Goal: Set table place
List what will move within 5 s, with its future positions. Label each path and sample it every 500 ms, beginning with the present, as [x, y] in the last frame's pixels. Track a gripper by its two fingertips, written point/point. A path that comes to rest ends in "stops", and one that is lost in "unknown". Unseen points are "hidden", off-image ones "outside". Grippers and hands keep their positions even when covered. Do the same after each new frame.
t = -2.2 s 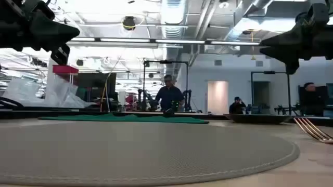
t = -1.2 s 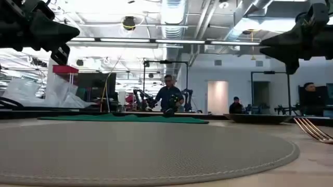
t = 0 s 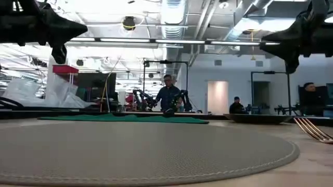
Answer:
left gripper: [87, 30]/[86, 27] [89, 7]/[88, 5] [76, 52]/[76, 49] [66, 77]/[71, 75] [58, 98]/[67, 96] [50, 112]/[62, 110] [45, 114]/[57, 113] [42, 116]/[54, 116] [43, 118]/[52, 118] [47, 116]/[50, 116] [54, 106]/[56, 106]
right gripper: [262, 38]/[260, 47] [275, 16]/[275, 21] [270, 36]/[274, 38] [263, 42]/[270, 44] [257, 45]/[265, 46] [253, 46]/[261, 48] stops

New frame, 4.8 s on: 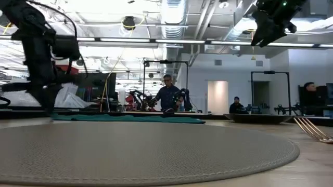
green cloth napkin: [123, 118] [114, 116] [107, 112] [102, 109] [100, 112] [105, 109] [119, 106] [128, 109] [133, 110] [130, 111] [124, 111]
left gripper: [49, 112]/[52, 112] [61, 97]/[63, 97] [61, 86]/[64, 86] [58, 79]/[60, 79] [68, 78]/[71, 78] [98, 81]/[101, 81] [123, 78]/[125, 78] [133, 83]/[135, 83] [141, 81]/[143, 81] [124, 88]/[126, 88] [100, 89]/[102, 88]

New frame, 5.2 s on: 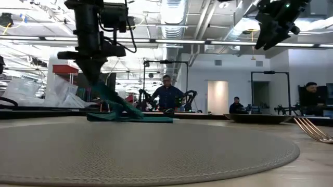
green cloth napkin: [122, 110] [108, 106] [106, 106] [117, 111] [106, 108] [85, 103] [88, 113] [107, 107] [104, 110] [101, 114] [112, 110]
left gripper: [93, 85]/[95, 85] [80, 82]/[83, 82] [91, 78]/[94, 78] [121, 85]/[123, 85] [101, 83]/[104, 83] [61, 70]/[64, 70] [78, 87]/[80, 86] [119, 74]/[121, 73] [103, 82]/[106, 81] [87, 91]/[90, 90] [111, 77]/[114, 76]
right gripper: [256, 49]/[264, 50] [256, 49]/[265, 50] [257, 50]/[265, 51] [258, 51]/[266, 51] [258, 51]/[267, 52] [256, 53]/[264, 54] [251, 58]/[259, 59] [251, 60]/[258, 60] stops

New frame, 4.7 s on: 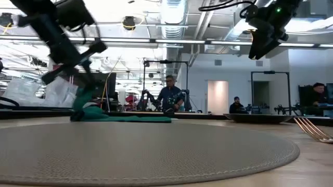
green cloth napkin: [101, 113] [116, 110] [121, 113] [125, 115] [126, 114] [127, 114] [129, 115] [130, 115] [133, 112] [130, 115] [129, 116]
left gripper: [91, 87]/[94, 86] [120, 75]/[123, 74] [132, 86]/[134, 85] [140, 91]/[142, 90] [142, 89]/[144, 88] [144, 91]/[147, 90] [150, 96]/[153, 94] [139, 106]/[142, 105] [150, 97]/[152, 96] [143, 104]/[149, 101] [140, 105]/[153, 99]

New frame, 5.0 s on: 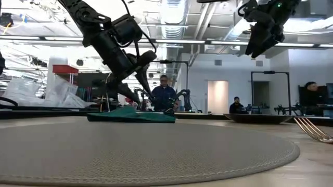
green cloth napkin: [129, 116] [129, 116] [129, 116] [129, 116] [129, 116] [130, 115] [122, 100] [104, 72] [133, 55] [129, 72] [114, 97]
left gripper: [140, 105]/[153, 99] [118, 108]/[133, 103] [95, 110]/[112, 107] [94, 116]/[110, 115] [97, 117]/[104, 116] [100, 108]/[103, 108] [102, 72]/[105, 71] [98, 35]/[101, 33] [122, 24]/[124, 22] [107, 42]/[110, 41] [82, 67]/[85, 66]

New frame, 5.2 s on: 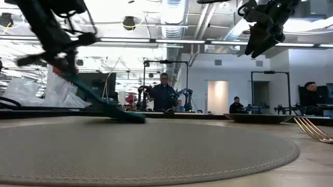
green cloth napkin: [108, 106] [80, 52] [129, 71] [89, 88] [115, 67] [132, 72] [109, 98] [95, 114] [94, 115] [93, 115] [85, 115]
left gripper: [71, 77]/[75, 76] [86, 14]/[88, 13] [119, 32]/[121, 31] [81, 42]/[89, 44] [104, 28]/[109, 29] [108, 45]/[111, 44] [84, 82]/[89, 81] [69, 104]/[74, 104] [65, 105]/[71, 105] [62, 106]/[67, 105] [47, 109]/[52, 109]

